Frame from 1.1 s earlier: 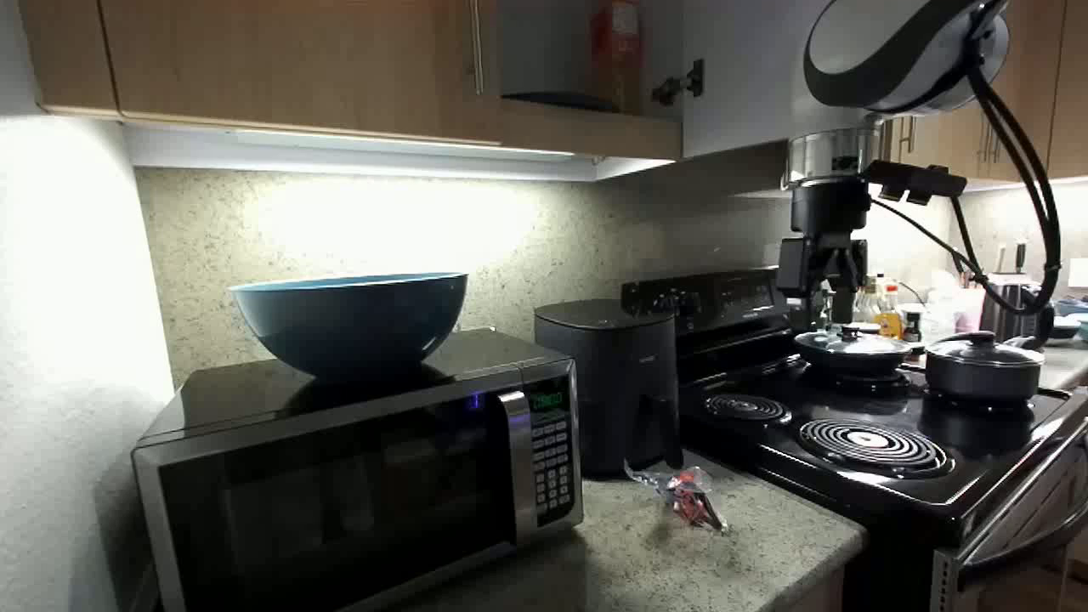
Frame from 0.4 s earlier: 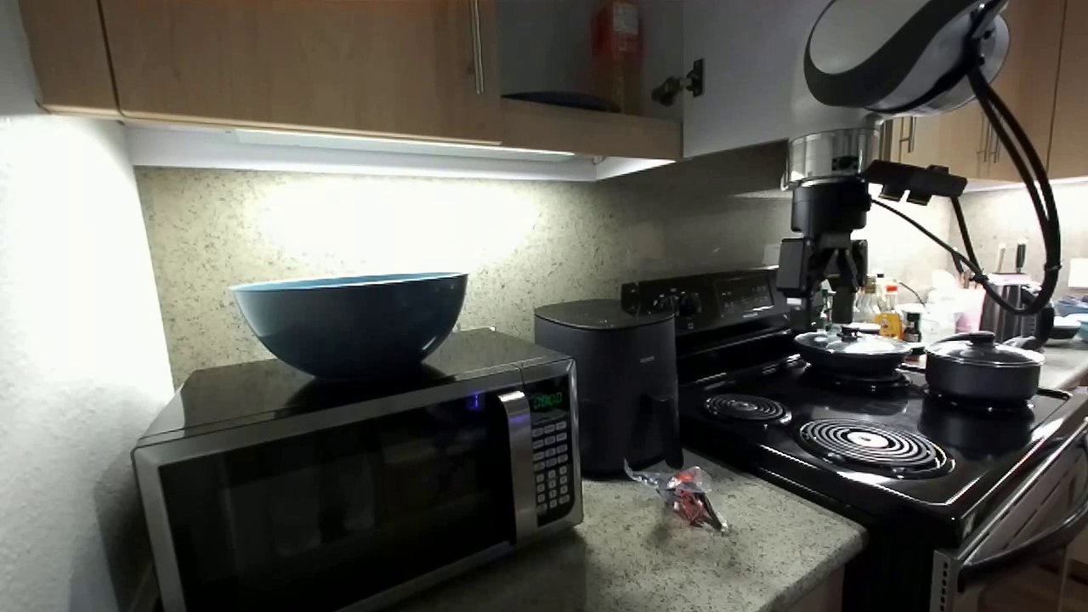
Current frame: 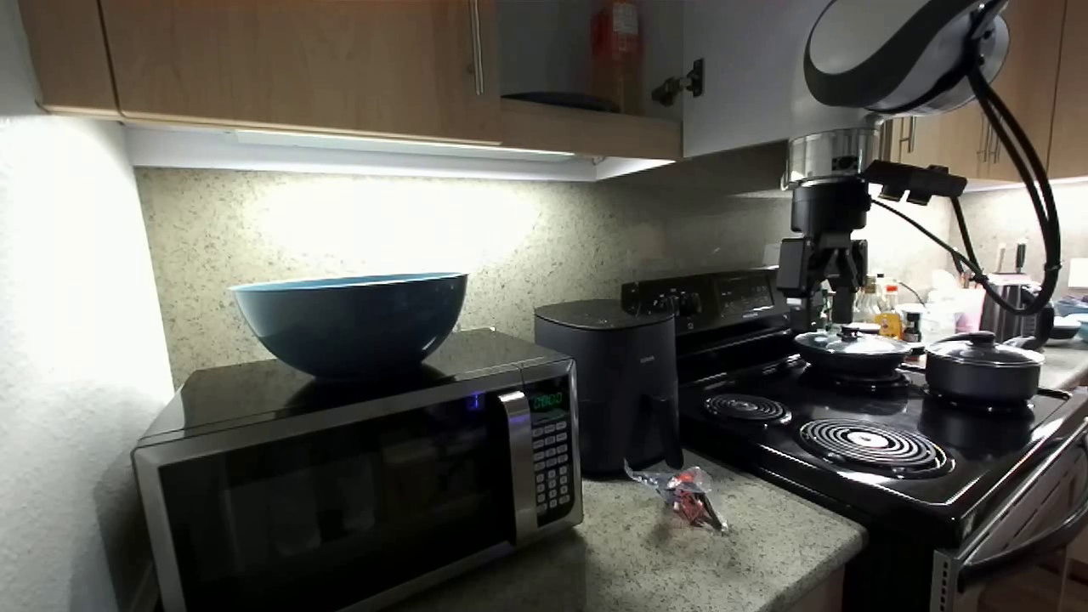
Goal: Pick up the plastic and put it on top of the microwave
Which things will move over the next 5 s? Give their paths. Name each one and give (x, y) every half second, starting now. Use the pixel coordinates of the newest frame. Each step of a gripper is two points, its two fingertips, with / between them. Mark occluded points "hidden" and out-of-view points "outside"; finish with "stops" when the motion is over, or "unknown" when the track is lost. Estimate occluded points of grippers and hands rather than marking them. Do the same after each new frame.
gripper: (842, 324)/(803, 331) (842, 324)/(803, 331) (842, 324)/(803, 331) (792, 349)/(747, 358) (757, 370)/(712, 384) (758, 397)/(708, 412) (746, 453)/(689, 468) (745, 461)/(689, 478) (711, 475)/(661, 502) (711, 479)/(667, 510) (705, 497)/(683, 512)

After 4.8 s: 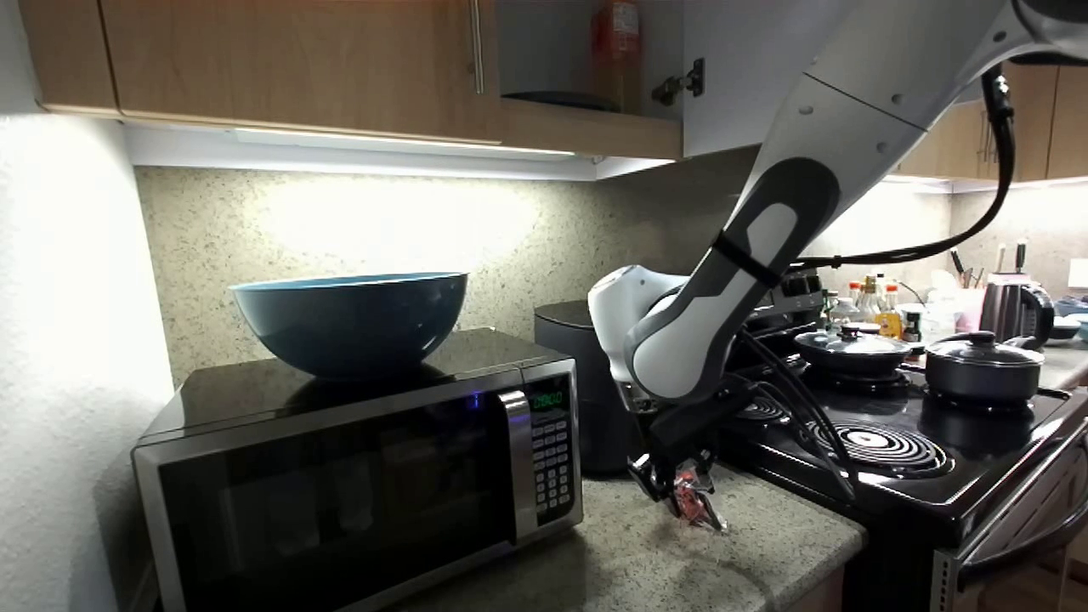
clear plastic bag with red contents: (683, 498) (674, 478) (664, 449) (651, 375) (642, 353) (590, 334) (537, 315) (503, 300) (512, 325) stops
gripper: (708, 491)/(677, 513) (697, 496)/(689, 502) (681, 446)/(678, 447) (662, 363)/(660, 363) (661, 349)/(658, 350) (587, 272)/(584, 272) (526, 274)/(523, 274) (512, 286)/(509, 286) (525, 313)/(522, 313) (534, 350)/(531, 350) (548, 331)/(520, 332)

